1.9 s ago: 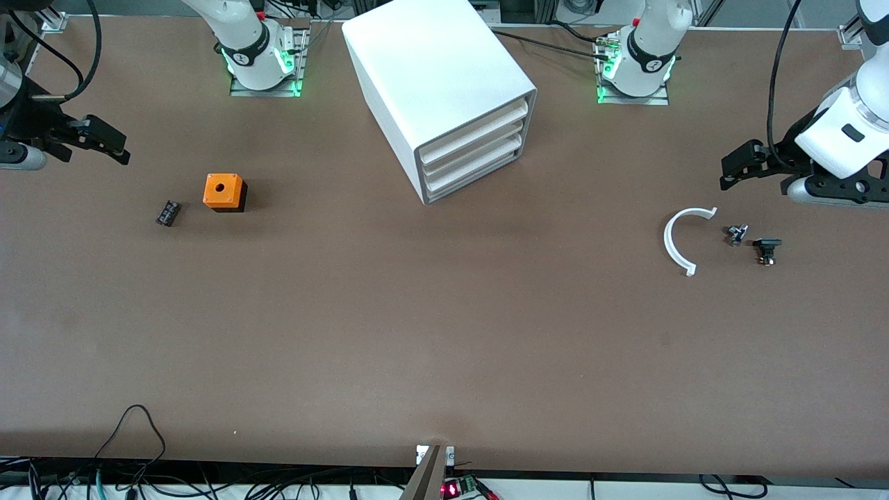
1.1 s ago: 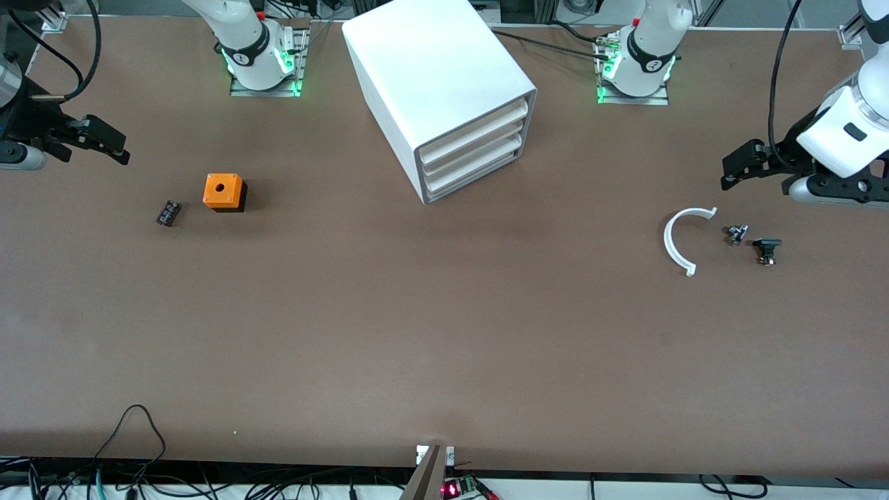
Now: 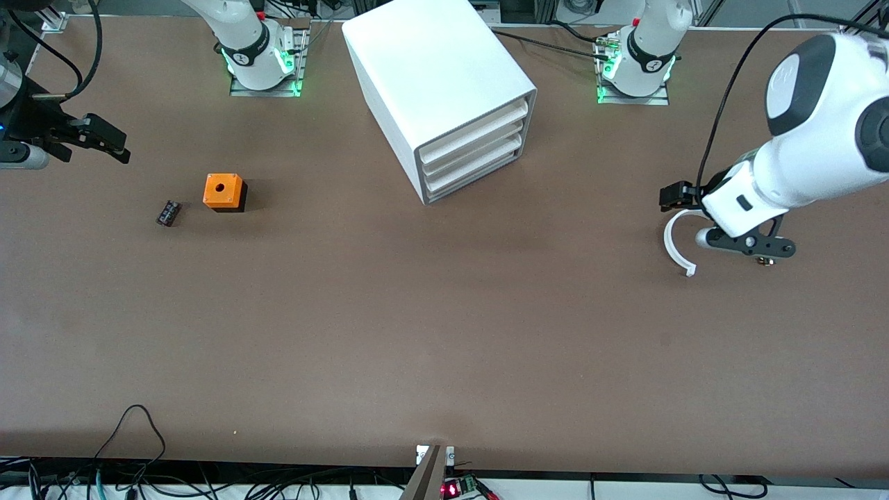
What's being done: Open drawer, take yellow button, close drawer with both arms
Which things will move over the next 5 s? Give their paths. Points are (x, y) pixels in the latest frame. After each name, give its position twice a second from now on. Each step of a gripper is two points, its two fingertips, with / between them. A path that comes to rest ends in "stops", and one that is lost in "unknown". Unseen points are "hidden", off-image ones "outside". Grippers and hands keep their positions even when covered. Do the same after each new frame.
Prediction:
white top drawer: (449, 92) (449, 92) (449, 92) (449, 92) (449, 92) (453, 98) (474, 131) (483, 144) (492, 156) (500, 168) (500, 168)
yellow push button with black body: hidden hidden hidden hidden hidden hidden (467, 142) (476, 155) (485, 169) (493, 181) (493, 181)
robot's left gripper: (663, 206)/(711, 213) (609, 198)/(644, 204) (554, 168)/(571, 178) (514, 126)/(526, 140) (504, 110)/(512, 121) (501, 111)/(502, 113) (534, 159)/(535, 161) (553, 190)/(558, 195) (580, 216)/(598, 234) (633, 234)/(661, 256) (722, 210)/(769, 226)
robot's right gripper: (71, 157)/(125, 158) (70, 156)/(124, 158) (68, 157)/(122, 159) (68, 157)/(123, 159) (76, 163)/(130, 165) (75, 170)/(129, 171) (75, 177)/(129, 179) (95, 191)/(148, 191) (137, 193)/(191, 187) (247, 208)/(297, 189) (375, 217)/(410, 182)

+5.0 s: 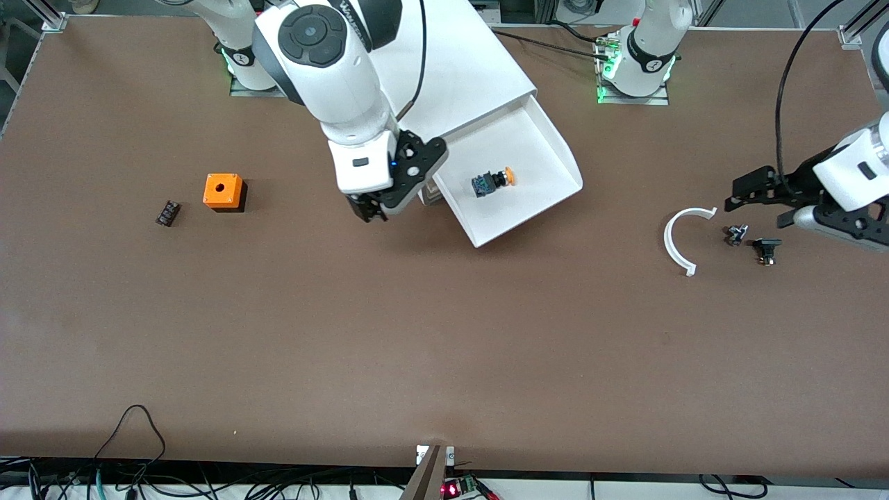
yellow push button with black body: (493, 181) (493, 181) (493, 181) (493, 181) (493, 181) (493, 181) (493, 181) (496, 178) (499, 175) (492, 180) (424, 220)
robot's left gripper: (727, 207)/(775, 222) (751, 196)/(809, 202) (755, 197)/(814, 201) (755, 197)/(813, 201) (754, 197)/(812, 201) (754, 197)/(812, 201) (754, 197)/(812, 201) (754, 197)/(812, 201) (753, 197)/(811, 201) (754, 206)/(812, 209) (712, 235)/(761, 236)
robot's right gripper: (382, 218)/(416, 181) (455, 213)/(469, 170) (476, 204)/(475, 162) (473, 200)/(466, 158) (479, 201)/(472, 161) (483, 198)/(475, 159) (483, 196)/(475, 162) (482, 192)/(477, 172) (486, 187)/(482, 171) (491, 181)/(490, 163) (410, 221)/(426, 206)

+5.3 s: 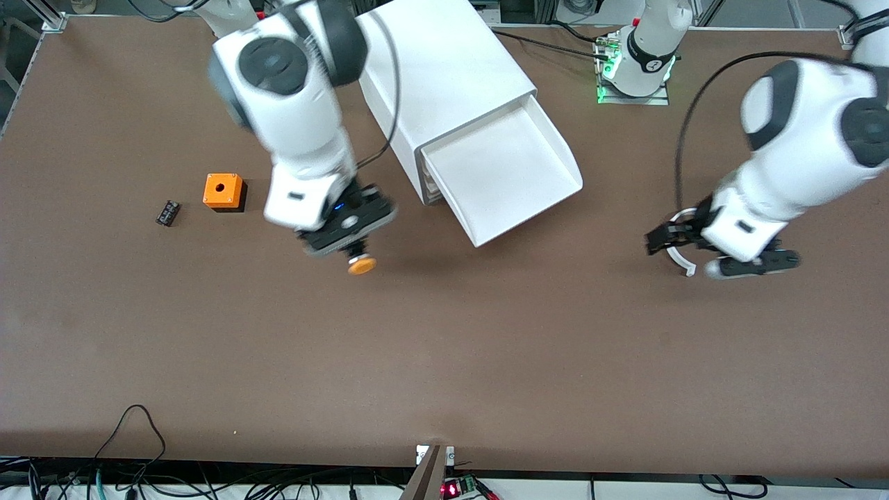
white top drawer: (500, 168) (500, 168) (490, 153) (476, 132) (462, 112) (449, 92) stops
yellow push button with black body: (358, 257) (228, 288) (191, 282) (194, 274) (205, 268) (215, 262) stops
robot's left gripper: (647, 250)/(692, 245) (558, 255)/(594, 241) (515, 227)/(546, 208) (484, 188)/(518, 173) (468, 162)/(503, 151) (477, 172)/(511, 159) (574, 236)/(612, 223) (683, 218)/(732, 209) (766, 204)/(821, 202) stops
robot's right gripper: (336, 248)/(357, 238) (202, 274)/(223, 271) (179, 267)/(197, 264) (194, 260)/(209, 255) (192, 258)/(217, 250) (181, 262)/(222, 258) (161, 239)/(212, 239) (100, 218)/(158, 224) (9, 163)/(73, 173) (26, 161)/(87, 167) (30, 156)/(89, 160)

